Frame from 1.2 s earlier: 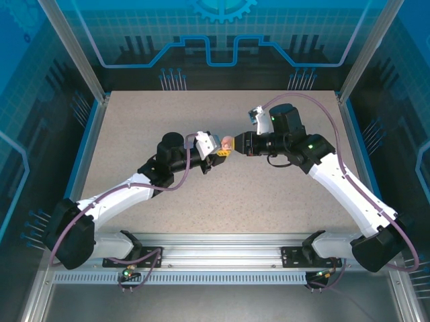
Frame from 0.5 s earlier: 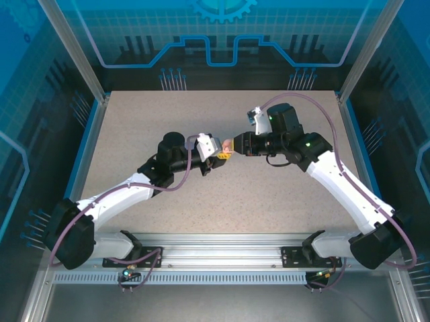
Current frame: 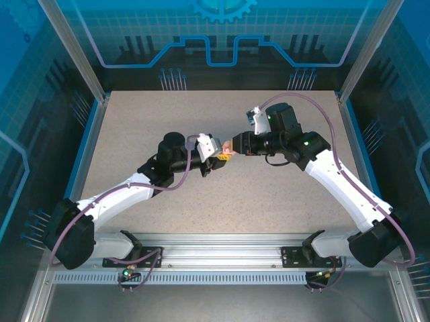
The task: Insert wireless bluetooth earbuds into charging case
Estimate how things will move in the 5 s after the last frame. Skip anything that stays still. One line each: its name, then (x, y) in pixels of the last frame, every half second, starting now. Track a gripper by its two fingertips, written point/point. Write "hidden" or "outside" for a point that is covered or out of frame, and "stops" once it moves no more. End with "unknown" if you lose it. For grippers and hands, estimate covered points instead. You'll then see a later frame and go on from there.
robot's right gripper: (233, 144)/(237, 145) (234, 143)/(237, 144) (234, 143)/(237, 144) (234, 143)/(236, 144) (232, 144)/(236, 145) (234, 145)/(242, 147) (246, 137)/(256, 138) (242, 141)/(249, 141) (238, 142)/(244, 142) (242, 142)/(249, 141) (251, 147)/(260, 147)

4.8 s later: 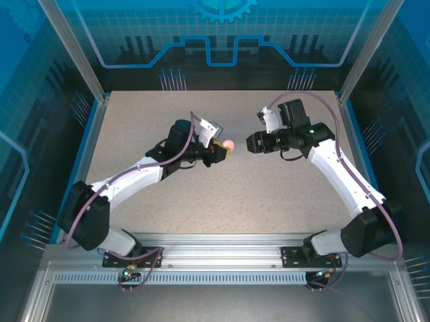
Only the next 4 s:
pink earbud charging case: (228, 146) (221, 161) (222, 167) (223, 172) stops
robot's left gripper: (225, 145)/(228, 148) (221, 163)/(225, 164) (223, 170)/(227, 170) (218, 173)/(227, 173) (202, 161)/(215, 162) (157, 147)/(179, 148) (139, 150)/(163, 152) (144, 150)/(166, 153) (142, 147)/(164, 149)
robot's right gripper: (249, 145)/(258, 144) (252, 152)/(262, 151) (253, 155)/(263, 154) (255, 154)/(264, 154) (264, 158)/(276, 158) (284, 161)/(298, 160) (287, 159)/(300, 158) (285, 149)/(298, 148) (278, 151)/(300, 149)

